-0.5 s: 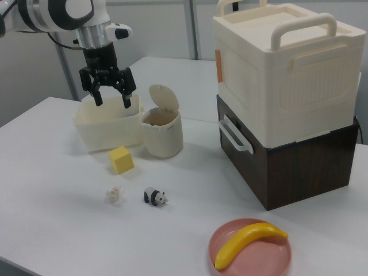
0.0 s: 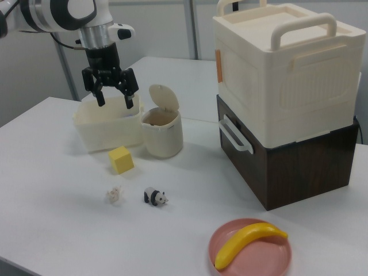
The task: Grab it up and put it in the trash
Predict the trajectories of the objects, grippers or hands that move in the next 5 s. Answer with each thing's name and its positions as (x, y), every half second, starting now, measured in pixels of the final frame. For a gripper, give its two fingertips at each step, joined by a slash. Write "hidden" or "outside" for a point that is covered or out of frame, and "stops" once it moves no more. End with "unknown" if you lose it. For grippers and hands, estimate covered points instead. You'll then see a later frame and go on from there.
crumpled white paper: (114, 195) (114, 195) (114, 195) (114, 195) (113, 194) (112, 194) (118, 174) (131, 135) hidden hidden hidden
gripper: (131, 108)/(105, 106) (124, 113)/(98, 110) (111, 141)/(84, 137) (108, 173)/(82, 170) (117, 193)/(92, 191) (116, 201)/(104, 200) (116, 186)/(112, 185) (130, 137)/(126, 137) (154, 110)/(149, 110) (163, 106)/(146, 107) (154, 113)/(130, 115)

